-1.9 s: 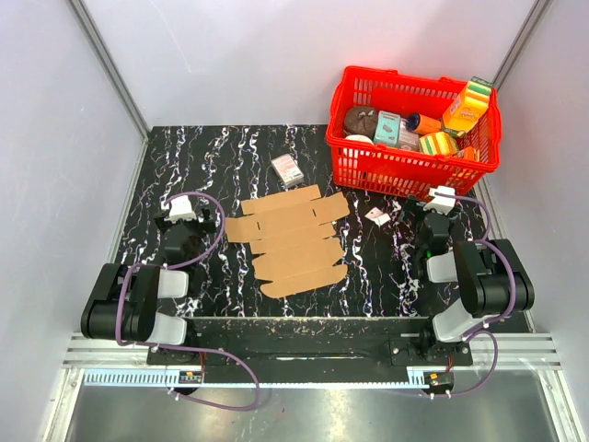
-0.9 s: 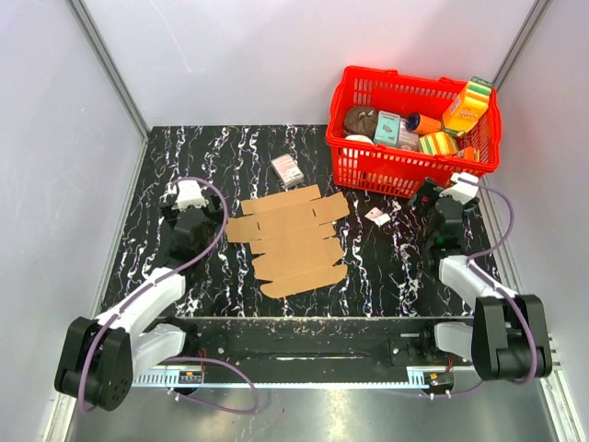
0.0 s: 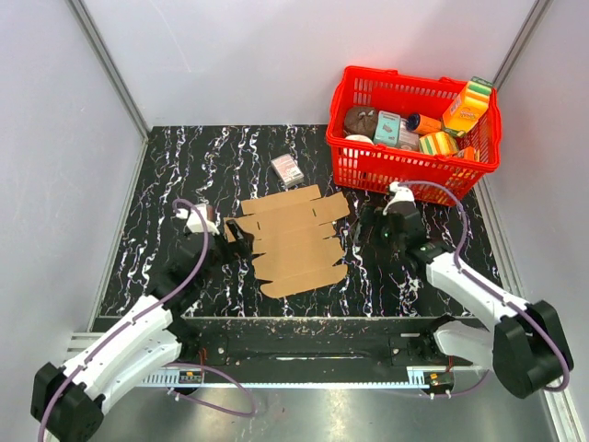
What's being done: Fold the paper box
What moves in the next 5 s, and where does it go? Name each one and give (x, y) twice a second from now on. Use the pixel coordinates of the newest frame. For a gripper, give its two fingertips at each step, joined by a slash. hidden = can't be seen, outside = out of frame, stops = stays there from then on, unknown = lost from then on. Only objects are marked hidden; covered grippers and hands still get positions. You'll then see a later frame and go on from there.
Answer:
brown cardboard box blank: (292, 240) (292, 240) (292, 240) (292, 240) (294, 243) (310, 235) (314, 237) (302, 249) (300, 257) stops
left gripper: (231, 222)/(248, 247) (244, 228)/(261, 253) (245, 231)/(261, 256) (246, 233)/(261, 258) (246, 233)/(262, 258) (241, 236)/(259, 259) (234, 237)/(256, 259) (227, 239)/(250, 260) (224, 240)/(249, 263) (229, 244)/(252, 267) (237, 246)/(256, 270)
right gripper: (355, 241)/(364, 213) (348, 246)/(356, 220) (339, 249)/(350, 225) (333, 251)/(345, 238) (335, 254)/(342, 248) (344, 249)/(349, 245) (346, 255)/(351, 251) (335, 270)/(339, 266) (328, 281)/(334, 274) (336, 258)/(344, 238) (333, 247)/(335, 218)

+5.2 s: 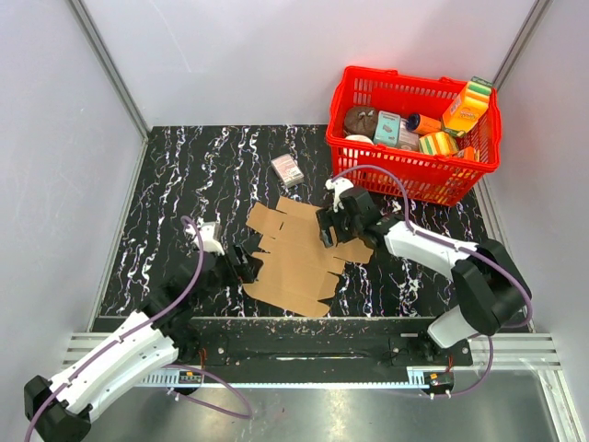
brown cardboard box blank: (300, 256) (300, 256) (300, 256) (300, 256) (298, 260) (294, 267) (293, 270) (294, 270) (294, 271) (291, 267) (293, 252)
left gripper: (241, 247)/(259, 271) (246, 239)/(263, 262) (247, 240)/(265, 263) (248, 240)/(267, 262) (248, 240)/(267, 262) (247, 242)/(266, 265) (246, 244)/(265, 267) (246, 245)/(266, 268) (246, 246)/(266, 269) (243, 248)/(261, 266) (237, 243)/(254, 257)
right gripper: (327, 246)/(322, 215) (317, 242)/(314, 212) (319, 223)/(311, 201) (319, 219)/(310, 203) (318, 222)/(311, 213) (316, 223)/(311, 220) (315, 224)/(311, 223) (315, 227)/(311, 225) (315, 233)/(310, 231) (315, 233)/(311, 232) (324, 227)/(319, 225)

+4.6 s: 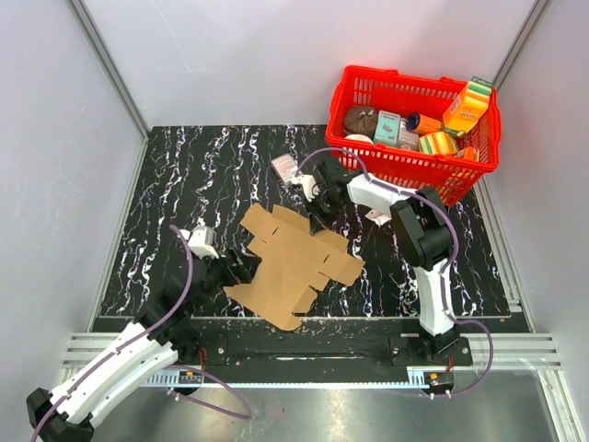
brown cardboard box blank: (290, 265) (294, 247) (295, 229) (294, 238) (287, 262) (286, 276) (288, 278) (289, 283) stops
left gripper: (242, 249)/(259, 265) (236, 241)/(253, 254) (228, 235)/(249, 246) (226, 236)/(247, 248) (226, 237)/(247, 248) (252, 231)/(254, 248) (249, 212)/(243, 230) (255, 208)/(245, 226) (266, 207)/(253, 224) (272, 211)/(259, 227) (277, 218)/(263, 234)
right gripper: (316, 233)/(311, 231) (326, 225)/(322, 223) (334, 217)/(330, 215) (333, 225)/(330, 222) (323, 241)/(319, 237) (321, 250)/(316, 247) (320, 251)/(316, 249) (320, 256)/(315, 253) stops

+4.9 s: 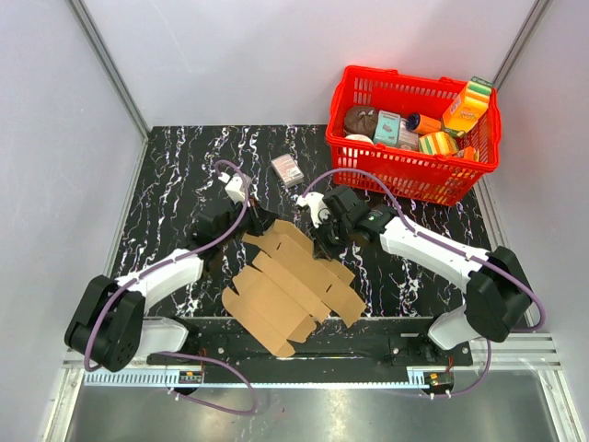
left gripper: (277, 216)/(263, 233) (278, 226)/(264, 243) (275, 228)/(263, 245) (272, 230)/(262, 247) (270, 233)/(260, 249) (263, 242)/(255, 256) (261, 247)/(254, 259) (263, 246)/(256, 259) (264, 246)/(257, 259) (264, 249)/(256, 263) (263, 251)/(256, 265)

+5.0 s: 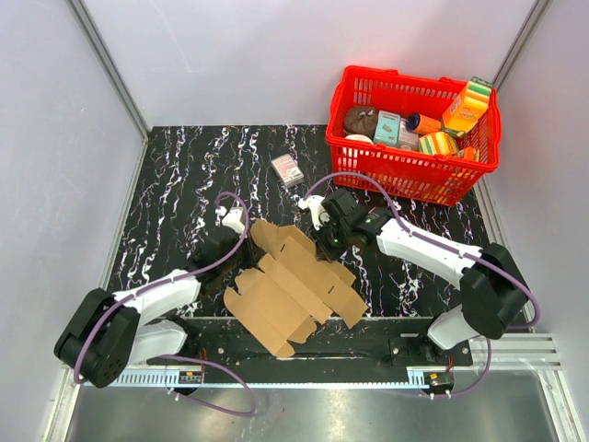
brown cardboard box blank: (291, 285) (291, 285) (291, 285) (291, 285) (292, 285) (297, 282) (304, 281) (310, 285) (310, 286) (310, 287) (310, 294)
left gripper: (263, 251)/(256, 265) (270, 258)/(260, 270) (275, 264)/(264, 275) (276, 263)/(266, 275) (263, 241)/(254, 255) (245, 223)/(238, 238) (239, 218)/(233, 233) (246, 222)/(238, 236) (257, 227)/(248, 240) (260, 239)/(251, 254) (264, 246)/(252, 262)
right gripper: (322, 261)/(318, 258) (322, 261)/(318, 258) (322, 261)/(318, 258) (322, 262)/(318, 259) (324, 261)/(320, 258) (330, 261)/(326, 258) (334, 260)/(329, 257) (334, 260)/(328, 257) (333, 262)/(327, 259) stops

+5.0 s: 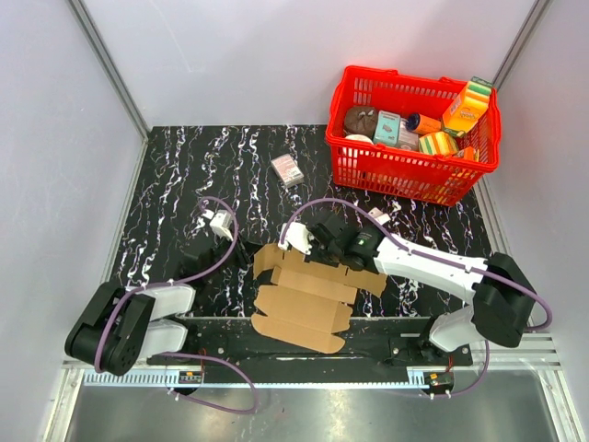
left gripper: (264, 246)/(252, 262) (271, 249)/(256, 269) (277, 253)/(260, 274) (281, 256)/(262, 277) (282, 259)/(262, 279) (282, 260)/(263, 279) (283, 265)/(265, 282) (284, 268)/(267, 285) (285, 271)/(267, 286) (284, 262)/(276, 277) (282, 261)/(277, 276)
right gripper: (331, 266)/(326, 263) (331, 267)/(326, 264) (332, 268)/(326, 265) (333, 267)/(327, 265) (332, 271)/(326, 268) (327, 269)/(322, 266) (323, 270)/(318, 268) (321, 274)/(315, 272) (319, 279)/(314, 277) stops

